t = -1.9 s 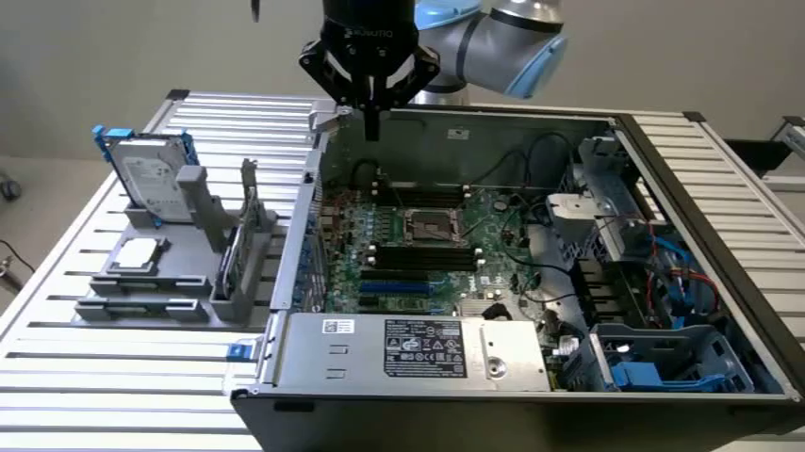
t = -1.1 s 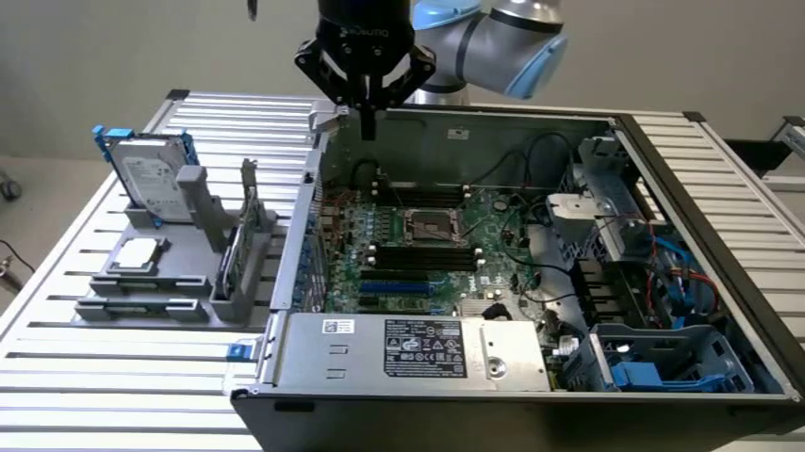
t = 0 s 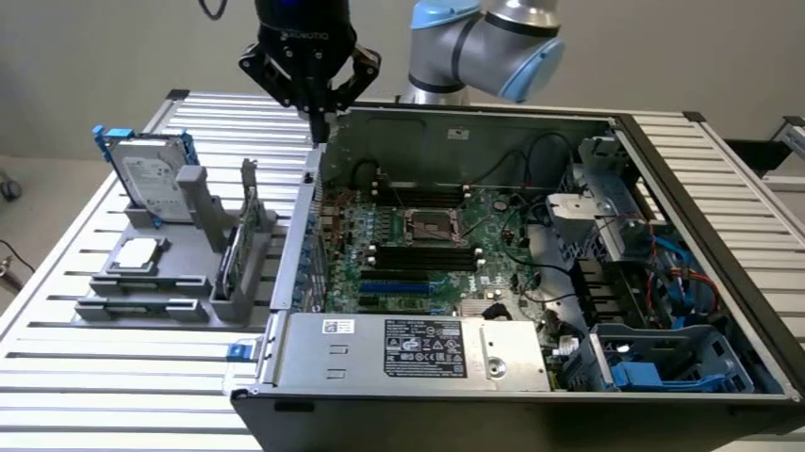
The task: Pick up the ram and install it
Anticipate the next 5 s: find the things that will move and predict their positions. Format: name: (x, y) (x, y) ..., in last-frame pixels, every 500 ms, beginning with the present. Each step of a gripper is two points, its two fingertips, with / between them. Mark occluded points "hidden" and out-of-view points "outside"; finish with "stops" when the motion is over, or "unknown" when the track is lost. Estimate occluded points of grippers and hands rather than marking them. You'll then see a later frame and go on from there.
gripper: (320, 136)/(320, 136) (299, 138)/(298, 138) (278, 141)/(277, 141) (257, 145)/(256, 145) (237, 148)/(236, 148) (226, 151)/(226, 151) (215, 154)/(214, 154) (197, 158)/(197, 158) (177, 164)/(176, 164) (156, 171)/(156, 171) (138, 177)/(138, 177)

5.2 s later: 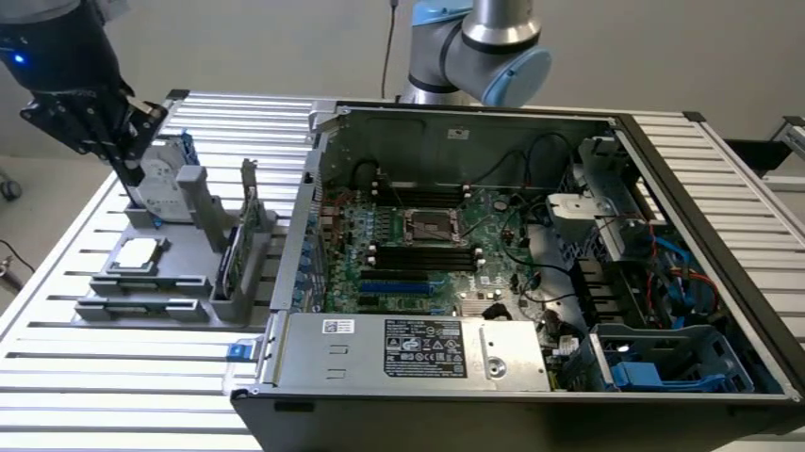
gripper: (134, 180)/(133, 180) (124, 191)/(123, 191) (115, 203)/(114, 203) (107, 215)/(107, 215) (99, 226)/(99, 226) stops

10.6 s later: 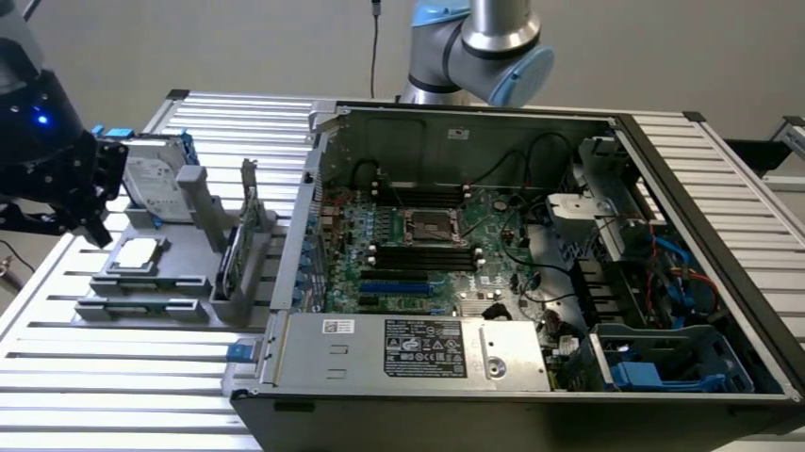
gripper: (100, 241)/(100, 241) (101, 243)/(101, 243) (103, 245)/(103, 246) (105, 248)/(105, 248) (107, 251)/(107, 251) (107, 251)/(107, 252) (107, 252)/(107, 252) (107, 252)/(107, 252) (111, 251)/(105, 259) (114, 257)/(104, 272) (115, 266)/(105, 281)

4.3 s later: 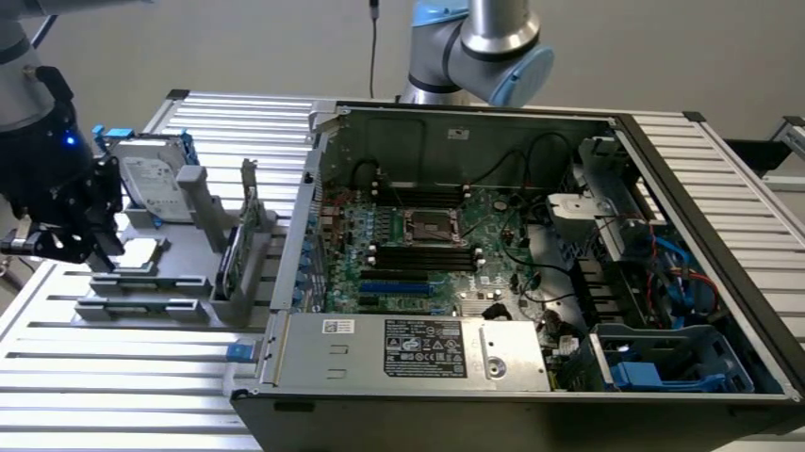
gripper: (114, 253)/(104, 268) (115, 263)/(104, 278) (117, 269)/(107, 284) (120, 274)/(111, 289) (123, 279)/(115, 294) (126, 283)/(119, 299) (129, 288)/(122, 303) (132, 292)/(126, 307) (135, 296)/(129, 311) (139, 297)/(134, 312) (141, 300)/(136, 315)

